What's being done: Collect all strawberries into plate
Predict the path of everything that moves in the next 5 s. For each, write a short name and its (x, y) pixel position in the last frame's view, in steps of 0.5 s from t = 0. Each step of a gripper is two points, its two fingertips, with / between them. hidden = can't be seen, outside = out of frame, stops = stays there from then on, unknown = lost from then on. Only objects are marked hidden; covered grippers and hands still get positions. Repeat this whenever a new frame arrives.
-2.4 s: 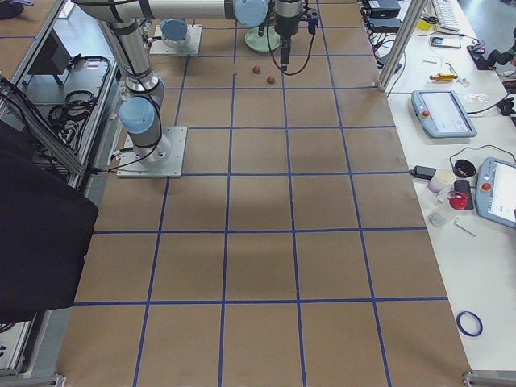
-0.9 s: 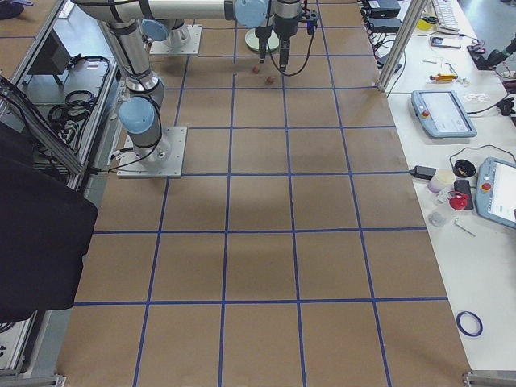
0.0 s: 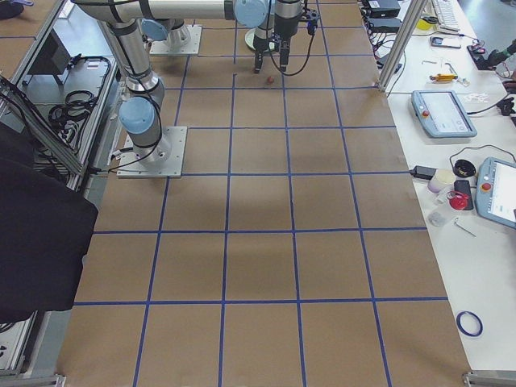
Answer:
red strawberry: (256, 69) (258, 61) (260, 53) (262, 45) (259, 39) stops
robot's left gripper: (256, 64)/(256, 72) (254, 68)/(254, 72) (259, 60)/(258, 64) (261, 40)/(261, 44) (258, 35)/(257, 39) (257, 35)/(257, 39) (259, 34)/(258, 40) (267, 29)/(266, 39) (271, 43)/(272, 52) (276, 61)/(279, 70) (273, 75)/(275, 84)

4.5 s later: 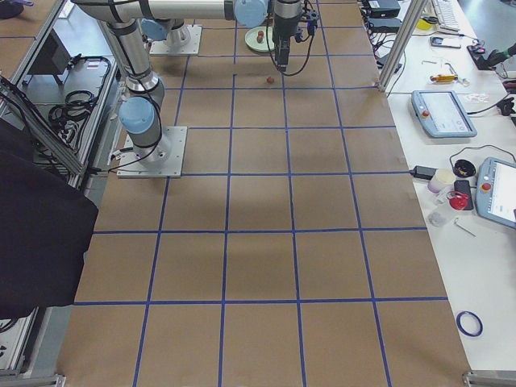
red strawberry: (270, 80) (270, 80) (270, 80) (269, 69) (268, 58) (267, 47) (263, 45) (258, 45) stops
robot's left gripper: (277, 63)/(279, 71) (273, 76)/(274, 84) (270, 76)/(271, 83) (270, 77)/(271, 82) (272, 65)/(273, 69) (267, 44)/(266, 49) (256, 37)/(255, 41) (257, 40)/(256, 44) (260, 35)/(259, 43) (273, 11)/(270, 22) outside

